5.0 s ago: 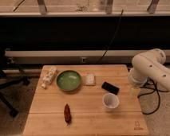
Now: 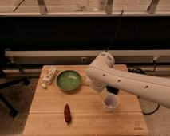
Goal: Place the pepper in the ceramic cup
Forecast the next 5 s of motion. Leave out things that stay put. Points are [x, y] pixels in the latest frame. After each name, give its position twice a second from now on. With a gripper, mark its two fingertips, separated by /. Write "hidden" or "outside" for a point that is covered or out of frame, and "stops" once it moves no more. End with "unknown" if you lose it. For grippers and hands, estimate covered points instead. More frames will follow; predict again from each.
robot's right gripper: [103, 99]/[88, 85] [97, 100]/[81, 88] [92, 101]/[74, 91] [89, 102]/[71, 94] [87, 103]/[68, 97] [86, 104]/[67, 101] [84, 105]/[65, 104] [83, 106]/[63, 106] [82, 106]/[62, 107] [81, 106]/[62, 108] [80, 106]/[61, 109]

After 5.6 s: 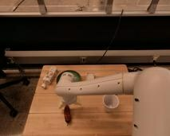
dark red pepper: [67, 115] [70, 112] [72, 110] [74, 108] [76, 106] [78, 103] [81, 101] [83, 99] [85, 97] [88, 95] [92, 93]
robot's right gripper: [80, 106]/[61, 109] [78, 111]/[59, 114] [77, 113]/[58, 116] [71, 114]/[63, 115] [69, 113]/[66, 113] [69, 109]/[66, 110] [73, 104]/[71, 104] [78, 100]/[76, 101] [84, 96]/[82, 96] [88, 94]/[85, 93] [93, 90]/[91, 90]

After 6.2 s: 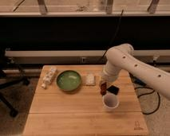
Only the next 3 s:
dark red pepper: [104, 89] [107, 90] [109, 92] [110, 95] [112, 96] [113, 97] [112, 98]
robot's right gripper: [104, 89]/[101, 88] [107, 90]/[104, 89] [109, 92]/[106, 91] [111, 95]/[106, 93] [119, 98]/[103, 91] [124, 98]/[105, 90] [124, 98]/[106, 89]

